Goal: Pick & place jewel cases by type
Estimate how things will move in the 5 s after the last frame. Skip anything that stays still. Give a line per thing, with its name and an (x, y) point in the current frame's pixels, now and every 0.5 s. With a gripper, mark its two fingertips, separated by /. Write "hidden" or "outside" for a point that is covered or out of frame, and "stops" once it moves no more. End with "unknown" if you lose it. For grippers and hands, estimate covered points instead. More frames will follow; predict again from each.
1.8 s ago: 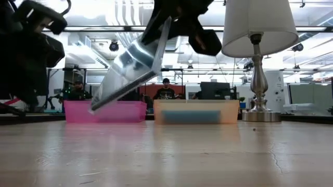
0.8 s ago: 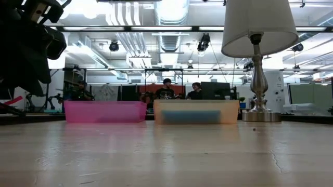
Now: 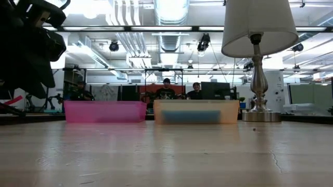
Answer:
robot's left gripper: (40, 95)/(47, 87) (62, 93)/(69, 85) (74, 90)/(81, 83) (75, 89)/(82, 82) (77, 89)/(84, 82) (99, 67)/(106, 58) (132, 9)/outside outside outside outside outside

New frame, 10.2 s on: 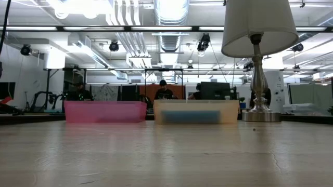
clear jewel case: hidden hidden hidden hidden hidden (125, 30) (123, 59) (122, 80) (122, 87) (122, 94) (120, 99)
robot's left gripper: outside outside outside outside outside (127, 25)/(127, 25) (121, 59)/(121, 59) (120, 80)/(120, 80) (120, 88)/(120, 88) (119, 91)/(119, 91) (116, 97)/(116, 97)

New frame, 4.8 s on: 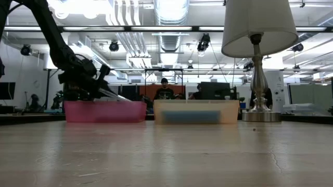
clear jewel case: (119, 98) (121, 101) (121, 105) (119, 110) (117, 114) (112, 117) (108, 118) stops
pink plastic bin: (105, 112) (105, 112) (106, 112) (106, 112) (107, 112) (102, 112) (97, 112) stops
robot's left gripper: (118, 94)/(118, 94) (117, 99)/(117, 99) (121, 103)/(121, 103) (120, 105)/(121, 103) (113, 113)/(121, 100) (105, 114)/(116, 102) (95, 110)/(109, 103) (99, 89)/(112, 82) (95, 61)/(106, 51) (96, 38)/(104, 23) outside

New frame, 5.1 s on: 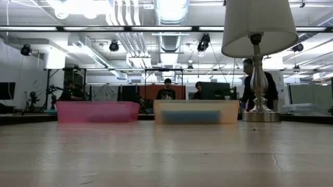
robot's left gripper: outside outside outside outside outside outside outside outside outside outside (70, 11)/(70, 11)

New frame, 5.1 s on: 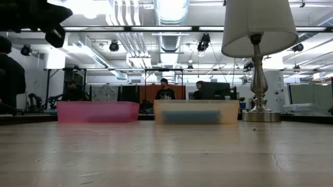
robot's left gripper: (73, 15)/(73, 15) (87, 42)/(87, 42) (88, 56)/(88, 56) (83, 53)/(83, 53) (63, 41)/(63, 41) (52, 31)/(52, 31) (54, 32)/(54, 32) (54, 32)/(54, 32) (54, 34)/(54, 34) stops
robot's right gripper: outside outside outside outside outside outside outside (294, 1)/(294, 1) outside (290, 21)/(290, 21) (272, 35)/(272, 35)

